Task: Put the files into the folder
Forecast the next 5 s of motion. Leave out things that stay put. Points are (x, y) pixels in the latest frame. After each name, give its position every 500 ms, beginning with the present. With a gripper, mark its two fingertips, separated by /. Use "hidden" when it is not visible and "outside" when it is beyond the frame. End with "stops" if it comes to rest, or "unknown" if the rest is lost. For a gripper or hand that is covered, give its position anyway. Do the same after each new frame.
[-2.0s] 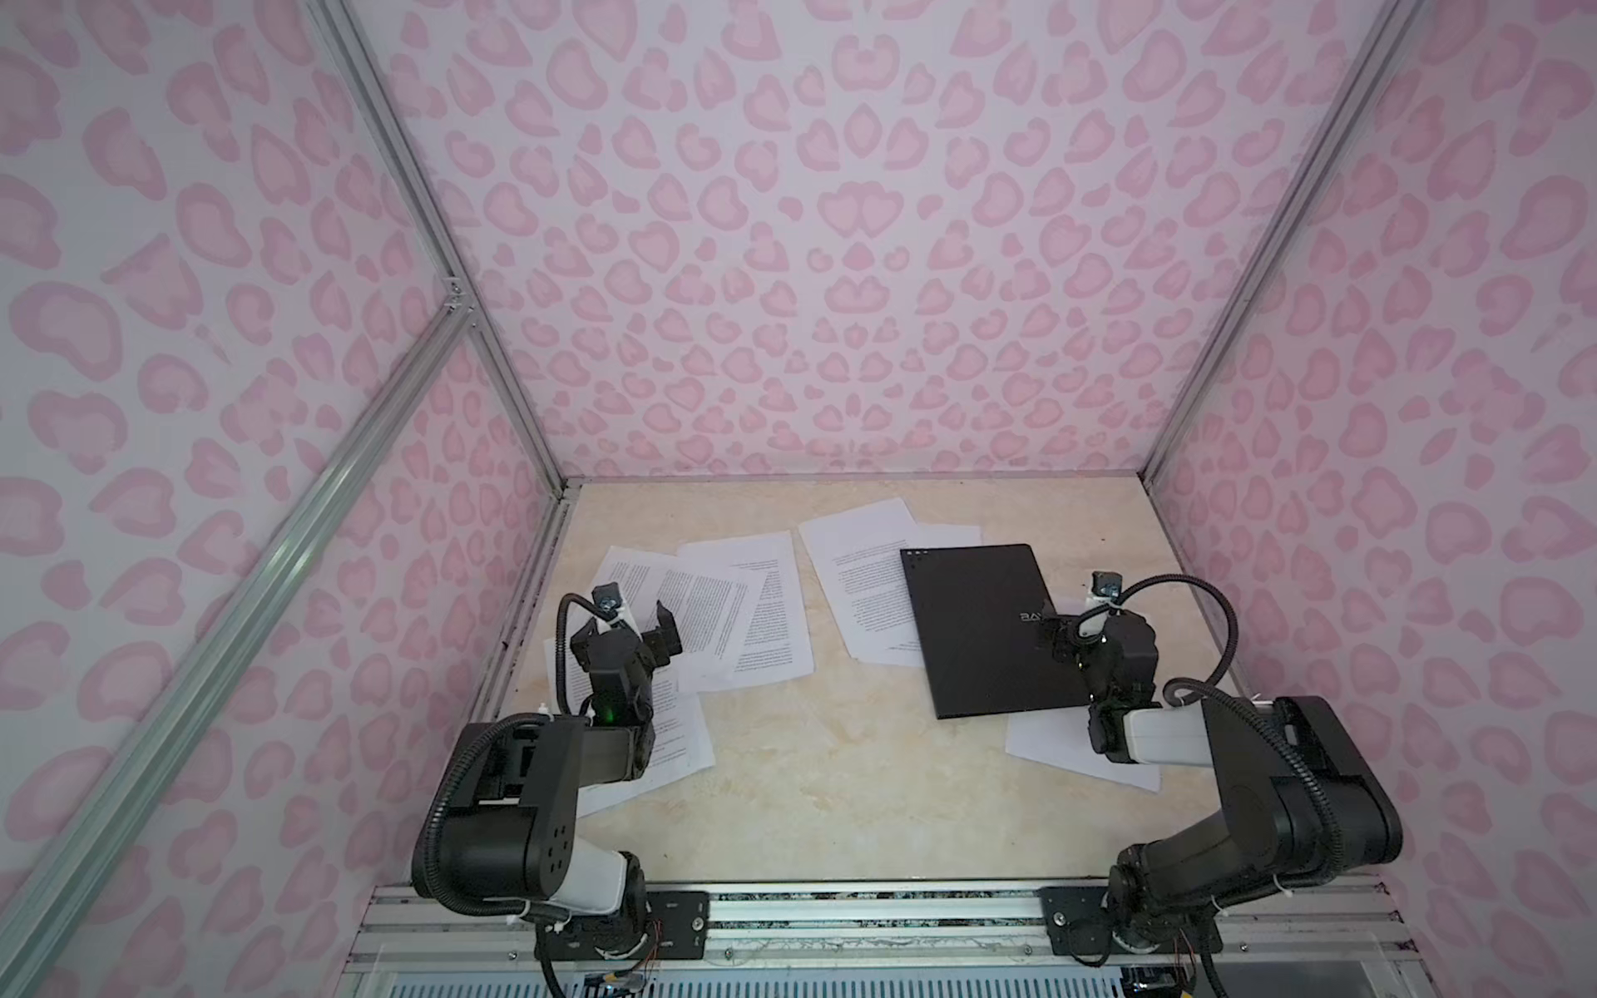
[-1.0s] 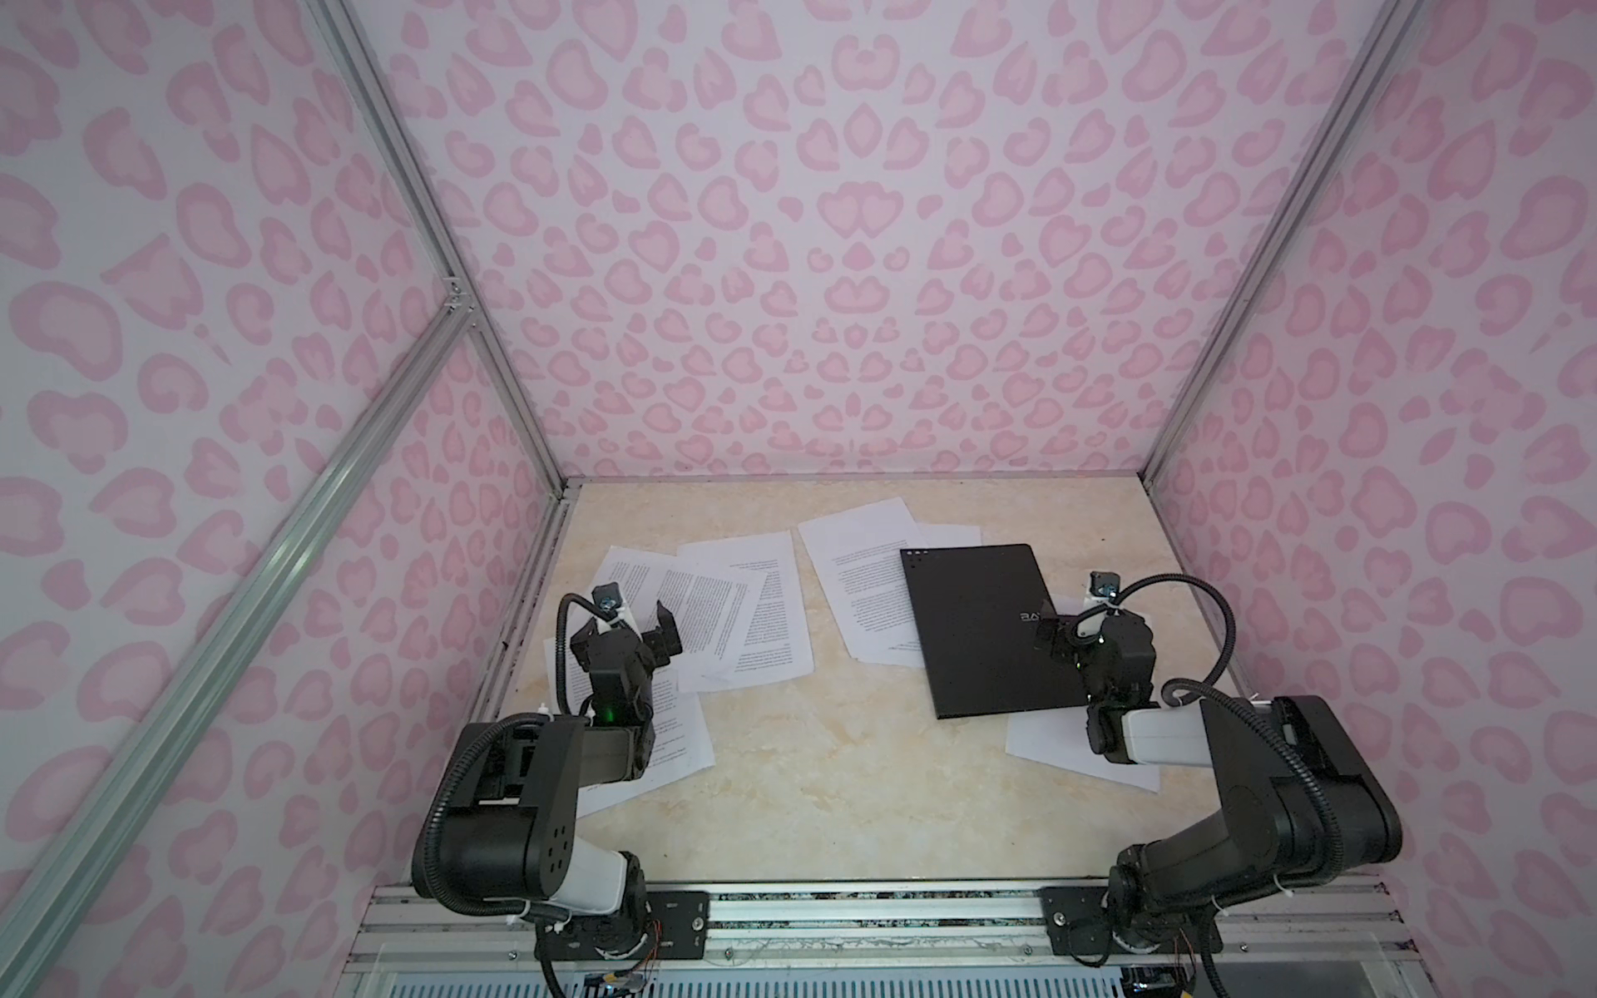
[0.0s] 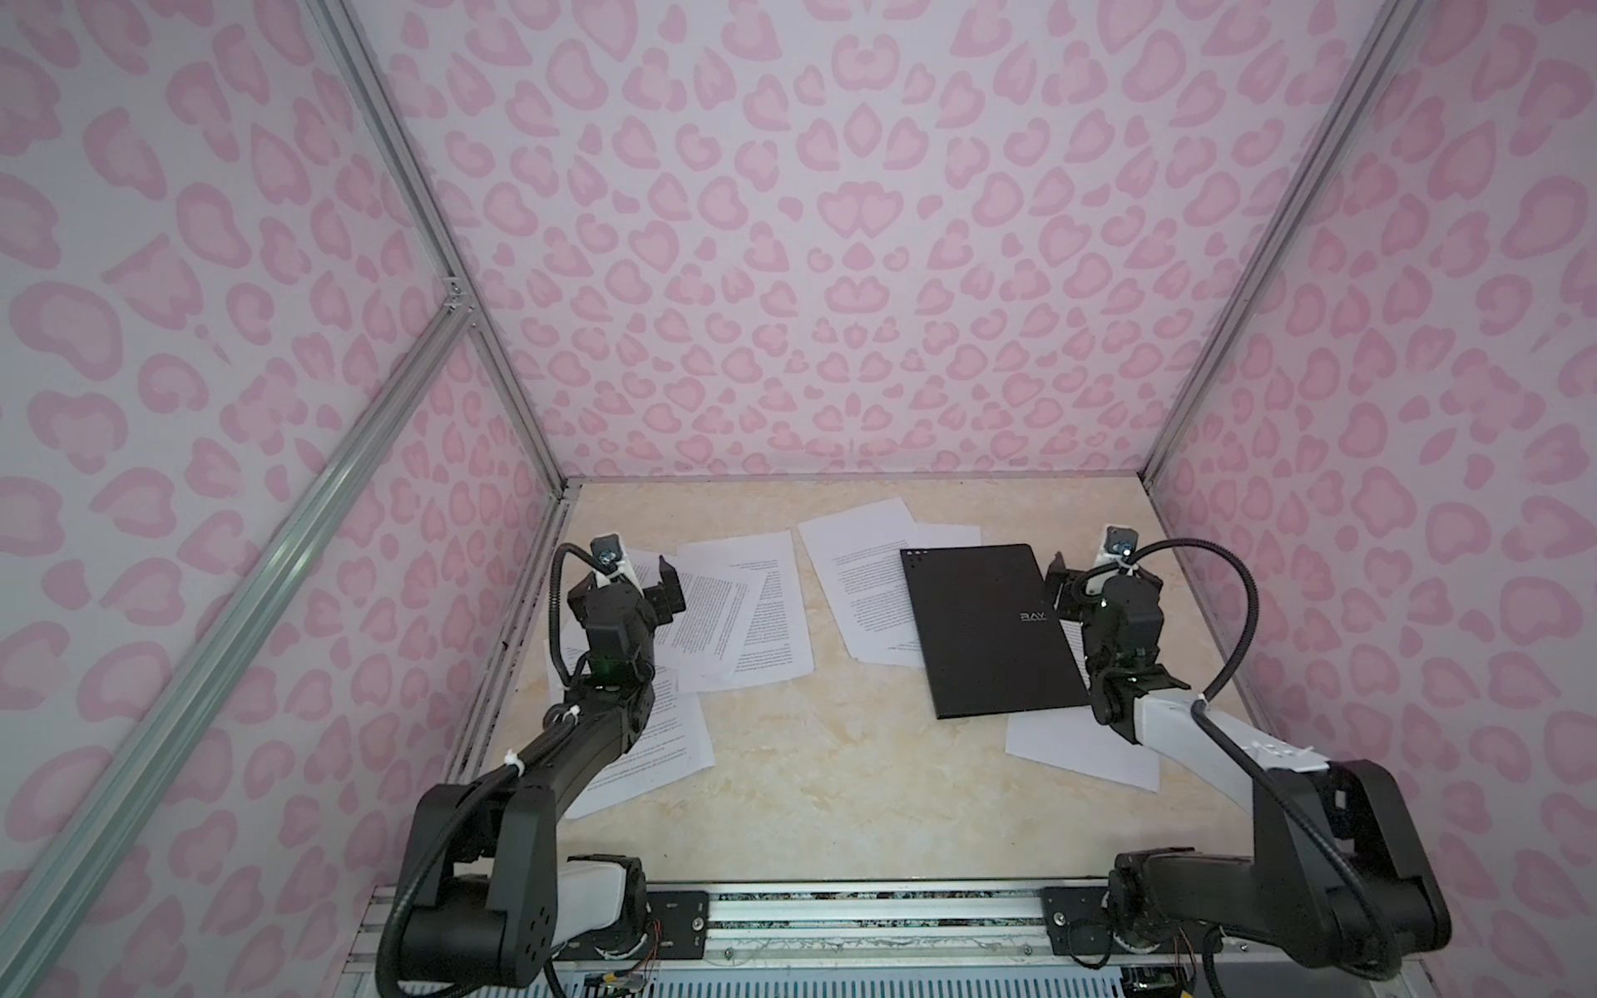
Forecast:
black folder: (993, 626) (993, 626) (993, 626) (993, 626) (993, 626) (995, 620) (998, 619) (996, 611) stops
robot's left gripper: (595, 573)/(660, 559) (630, 606)/(683, 578) (655, 656)/(710, 643) stops
robot's right gripper: (1063, 556)/(1132, 566) (1087, 575)/(1135, 613) (1016, 673)/(1036, 709) (987, 681)/(1005, 721) (970, 679)/(986, 718) (971, 671)/(980, 703) (985, 672)/(994, 704) (983, 668)/(987, 692) (999, 654)/(1002, 674) (997, 651)/(999, 656) (1000, 631)/(1001, 631)

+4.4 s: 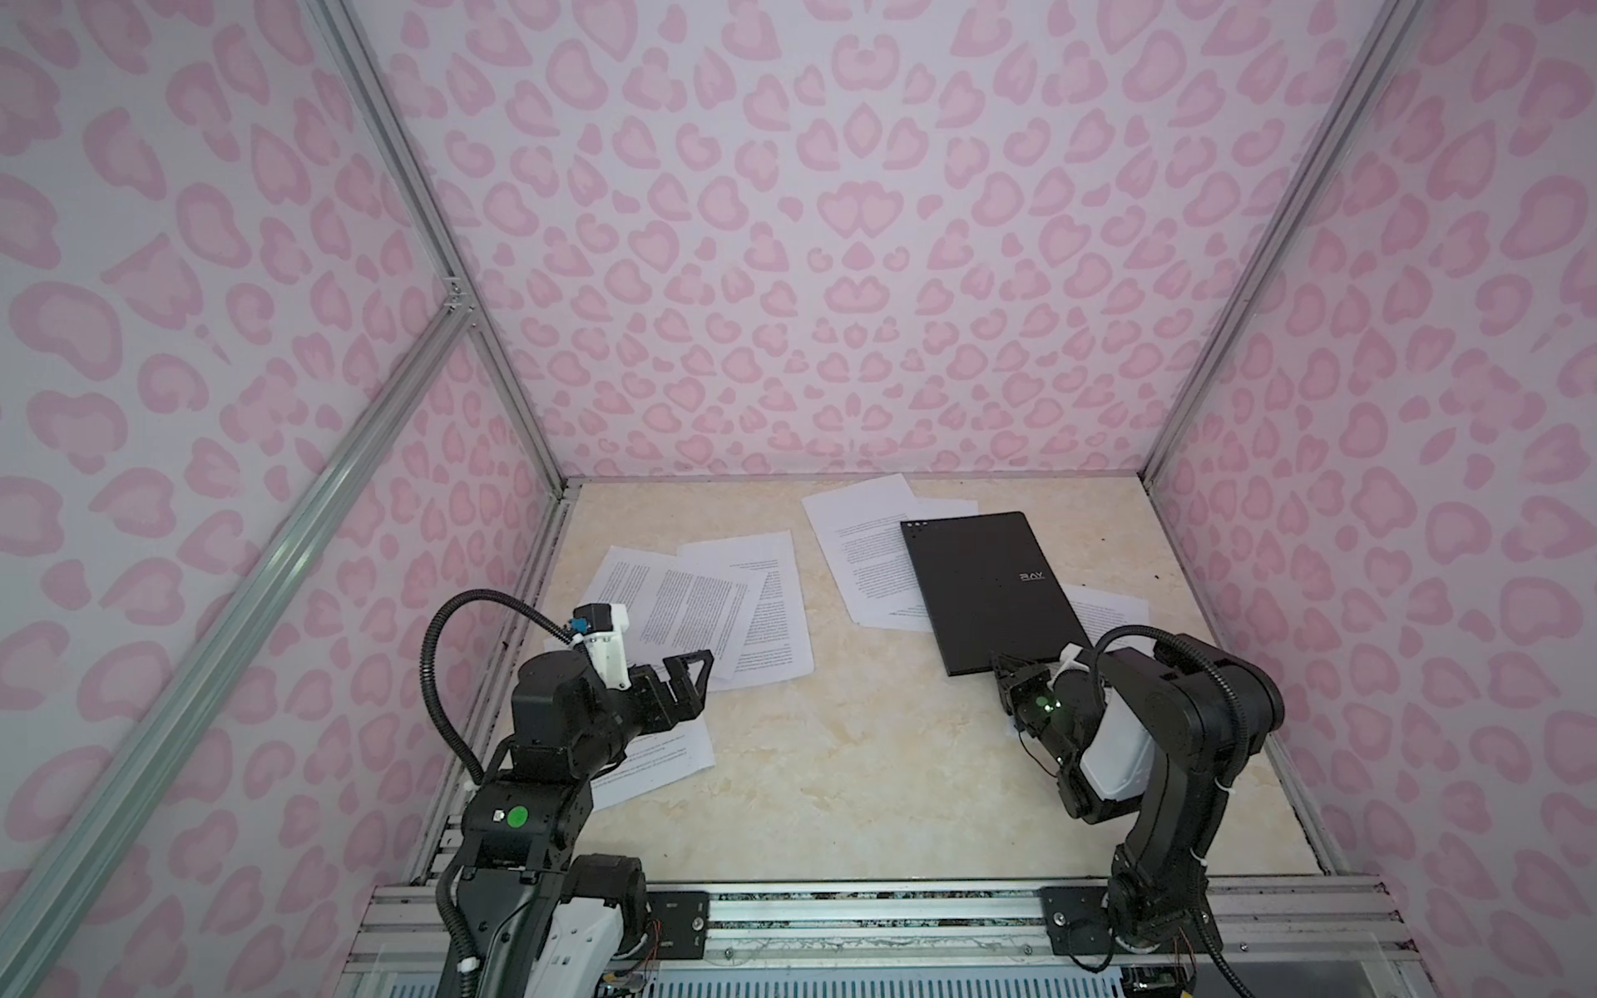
black folder: (993, 589) (989, 599) (985, 610) (963, 626) (903, 671) (886, 684) stops
robot's left gripper: (652, 666)/(708, 653) (653, 667)/(709, 653) (654, 668)/(710, 653) (654, 668)/(711, 653) (654, 668)/(710, 653) (682, 672)/(734, 658) (767, 705)/(818, 698) (764, 715)/(813, 709) (773, 716)/(822, 710) stops
robot's right gripper: (996, 653)/(998, 661) (1004, 638)/(1004, 638) (987, 640)/(988, 640) (940, 691)/(942, 690) (843, 763)/(889, 735) (888, 688)/(928, 678) (908, 684)/(925, 685) (901, 697)/(911, 698) stops

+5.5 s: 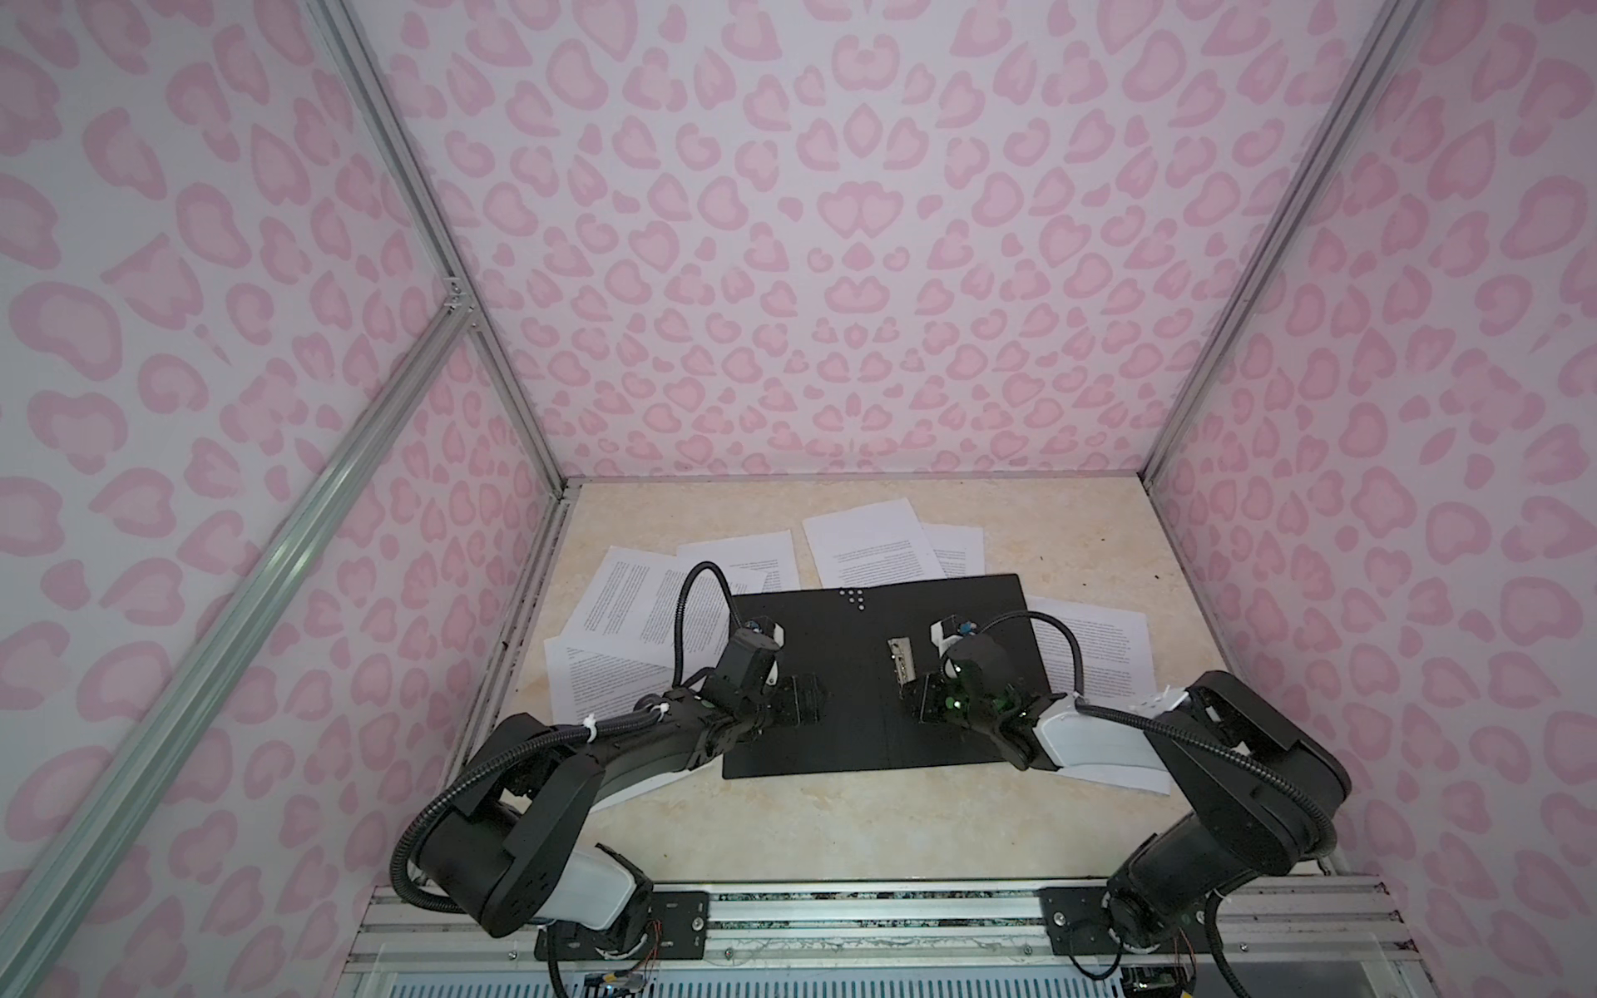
printed paper sheet: (626, 714) (626, 714) (626, 714) (626, 714) (626, 714) (626, 714) (626, 714) (630, 706) (631, 688) (633, 677) (635, 670)
robot's left gripper: (774, 701)/(823, 695) (772, 697)/(821, 691) (772, 697)/(822, 691) (772, 697)/(822, 690) (773, 696)/(822, 690) (770, 692)/(819, 690) (666, 756)/(719, 720) (654, 754)/(704, 716) (681, 687)/(731, 653) (631, 688)/(679, 646) (626, 743)/(671, 697)
robot's right gripper: (906, 689)/(907, 689) (912, 693)/(930, 693) (892, 673)/(900, 673) (889, 632)/(891, 632) (882, 604)/(896, 603) (904, 659)/(935, 654) (851, 694)/(890, 676) (818, 707)/(860, 683) (812, 689)/(852, 667) (776, 685)/(814, 665) (745, 700)/(781, 676)

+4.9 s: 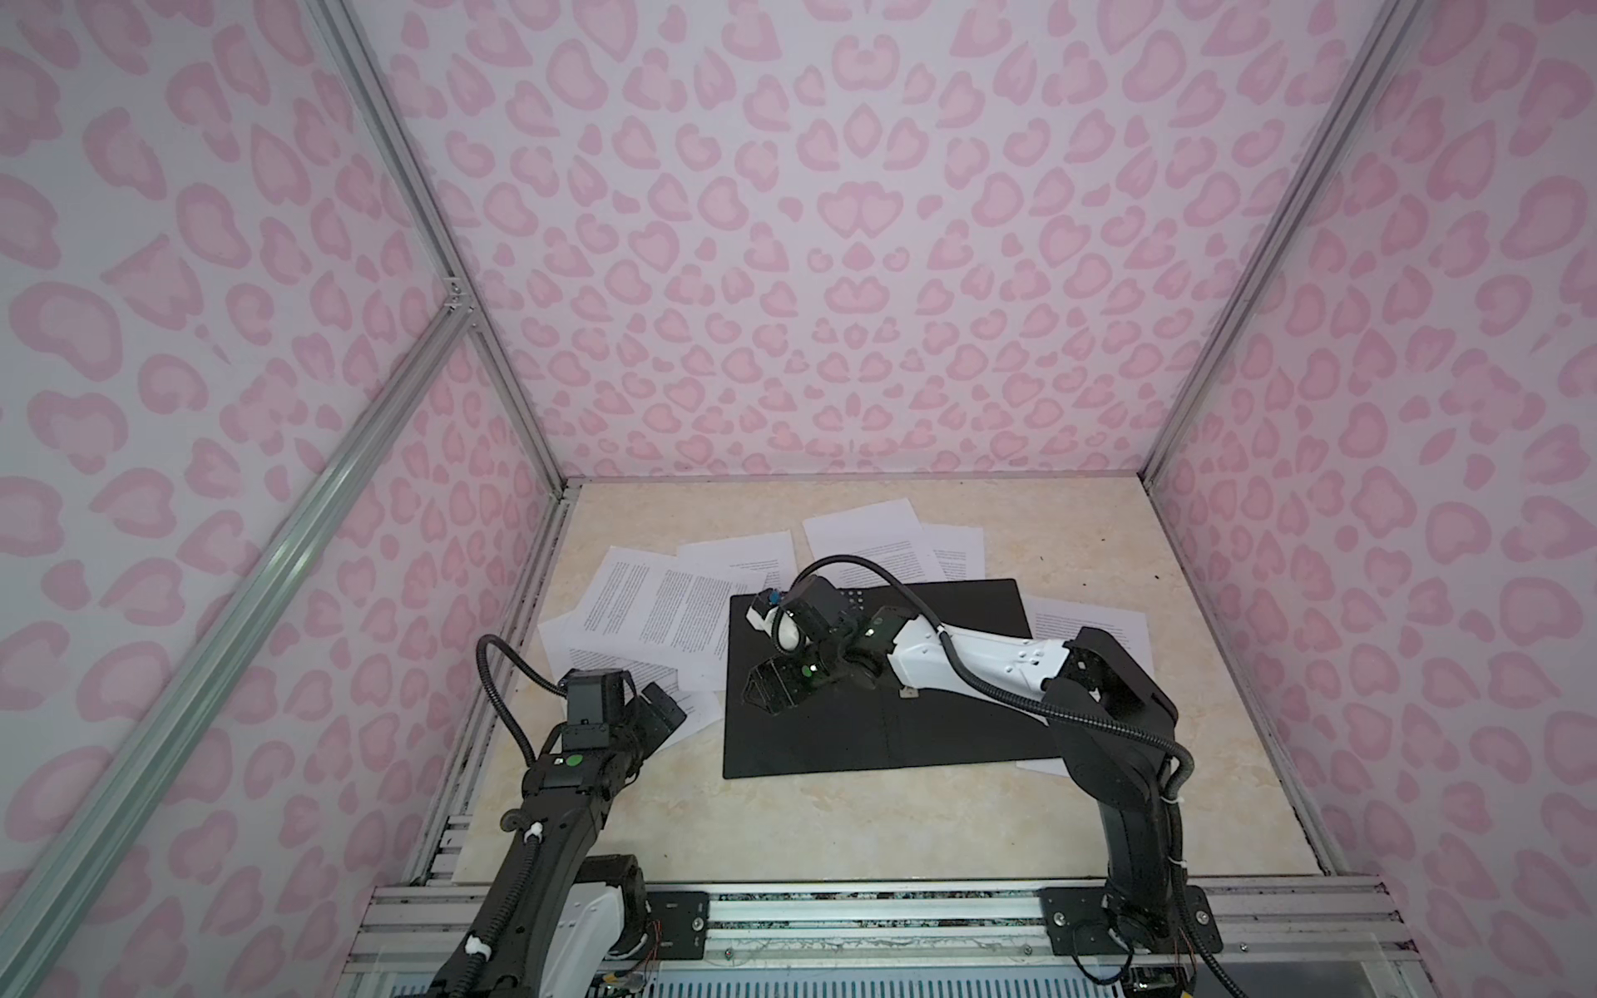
printed paper sheet: (634, 671) (640, 665) (649, 651) (654, 641) (654, 641) (654, 641) (659, 643) (668, 637) (674, 632) stops
robot's left gripper: (625, 746)/(670, 700) (631, 740)/(678, 694) (658, 713)/(706, 674) (653, 666)/(699, 625) (566, 718)/(602, 663) (573, 713)/(601, 658) (615, 711)/(633, 659) (627, 707)/(643, 664) (637, 698)/(650, 662) (648, 689)/(662, 656) (654, 688)/(666, 658)
robot's right gripper: (744, 698)/(781, 675) (761, 706)/(796, 682) (778, 694)/(814, 673) (783, 689)/(818, 670) (781, 696)/(816, 676) (786, 688)/(820, 670) (783, 686)/(816, 670) stops

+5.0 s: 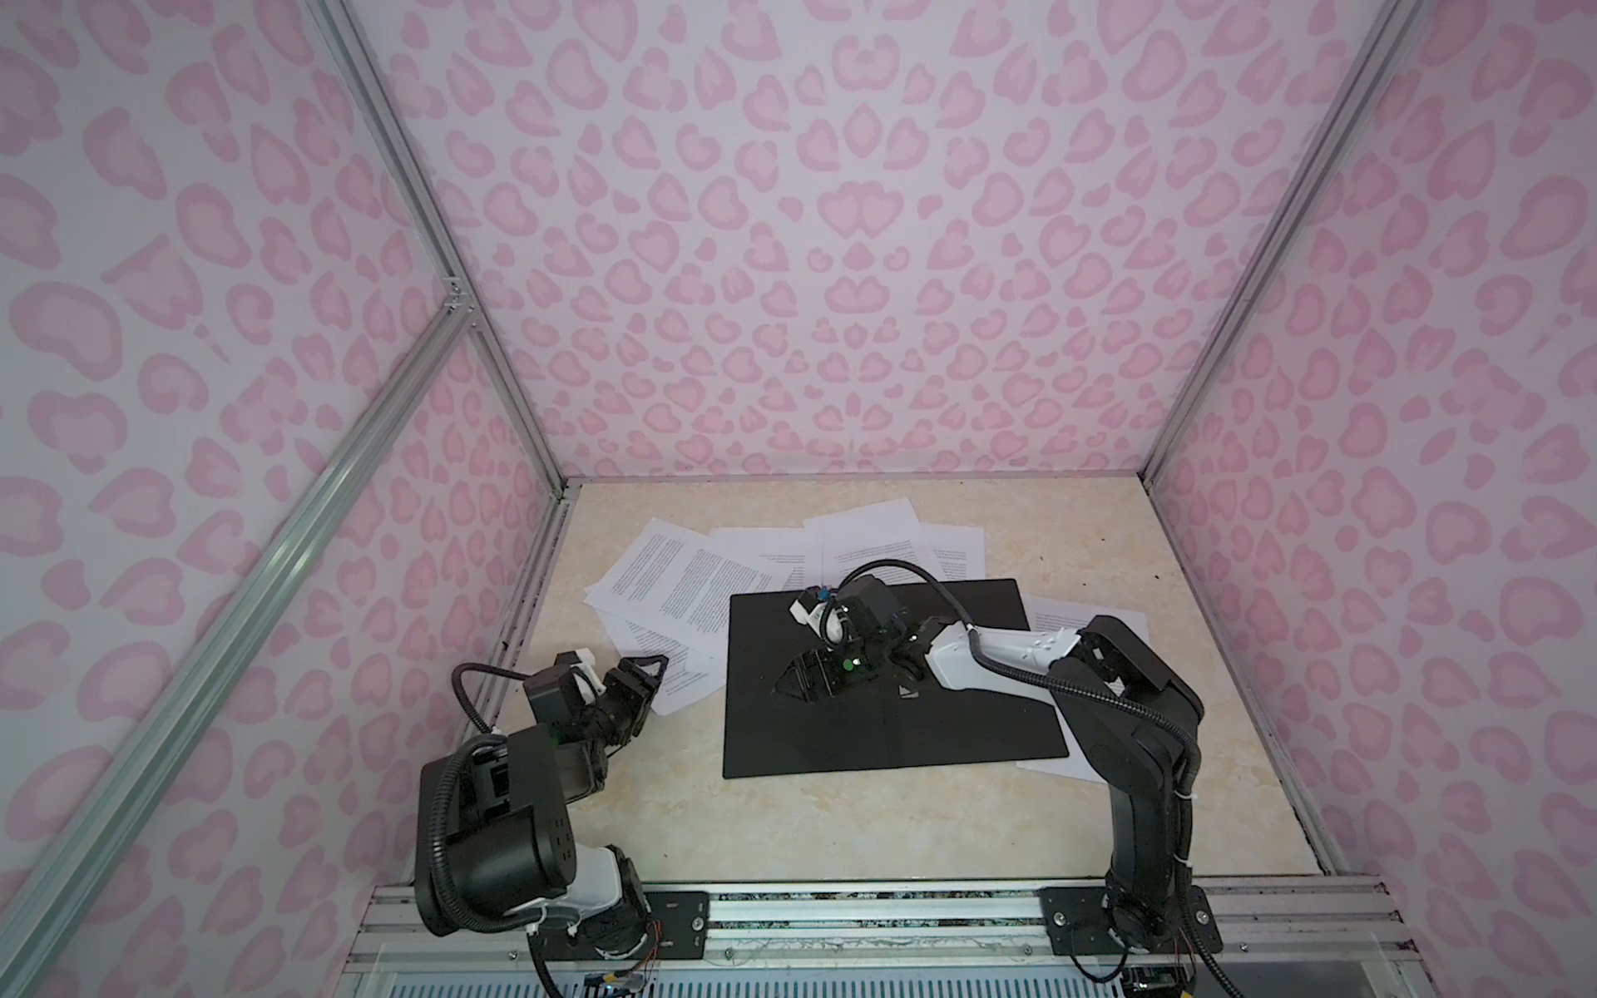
printed paper sheet: (681, 626) (683, 623) (681, 618) (674, 609) (624, 611) (785, 621) (923, 626) (955, 619) (917, 642) (886, 662) (887, 662)
robot's left gripper: (653, 689)/(666, 659) (660, 677)/(667, 655) (660, 671)/(662, 666) (655, 654)/(656, 653) (630, 628)/(630, 627) (742, 612)/(743, 611) (964, 598)/(965, 598) (910, 657)/(911, 657) (847, 688)/(848, 687) (829, 703)/(831, 703) (832, 703)/(833, 702)
robot's right gripper: (775, 687)/(806, 675) (775, 688)/(806, 674) (775, 687)/(807, 674) (777, 686)/(810, 671) (802, 666)/(844, 649) (879, 606)/(927, 604) (1003, 613)/(1050, 633) (1011, 626)/(1056, 649) (962, 670)/(1006, 685) (934, 682)/(977, 695) (920, 679)/(955, 689)

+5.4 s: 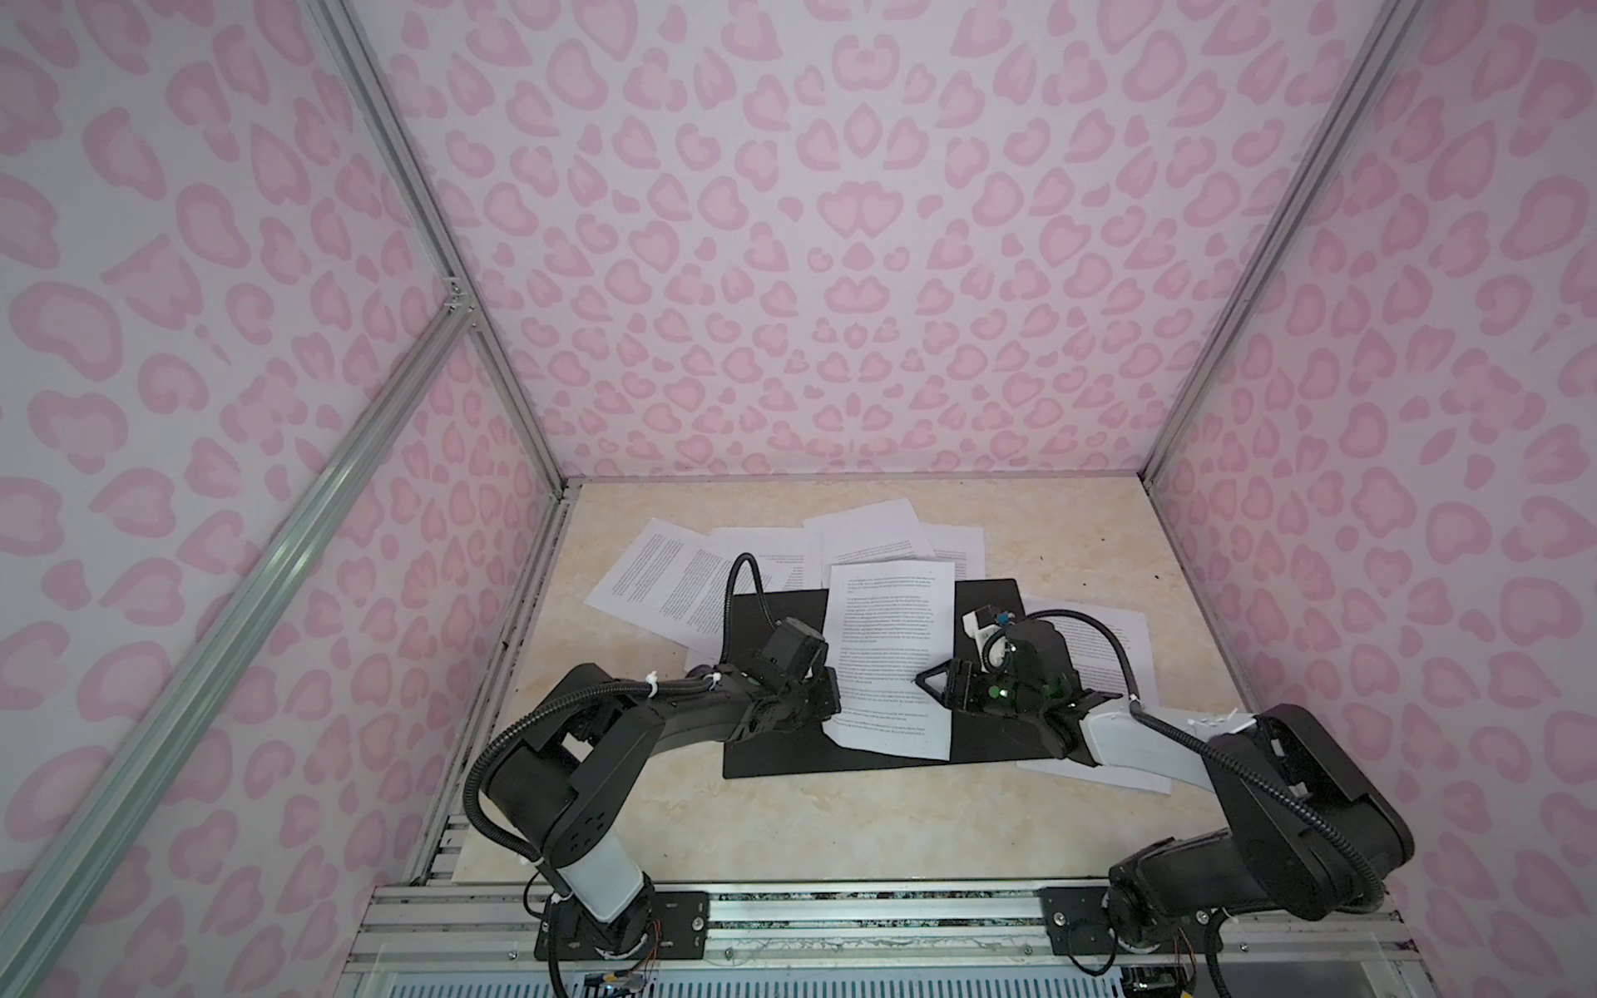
printed paper sheet: (888, 659) (891, 654) (898, 650) (918, 639) (940, 647) (961, 655) (977, 661) stops
robot's right gripper: (917, 679)/(939, 685) (920, 679)/(929, 681) (927, 677)/(928, 678) (959, 660)/(960, 661) (1026, 665)/(1027, 666) (1045, 666)/(1046, 666) (1028, 667)/(1029, 668) (1021, 673)/(1022, 674) (1019, 678)/(1020, 679) (1017, 678)/(1021, 679) (1000, 669)/(1040, 679)

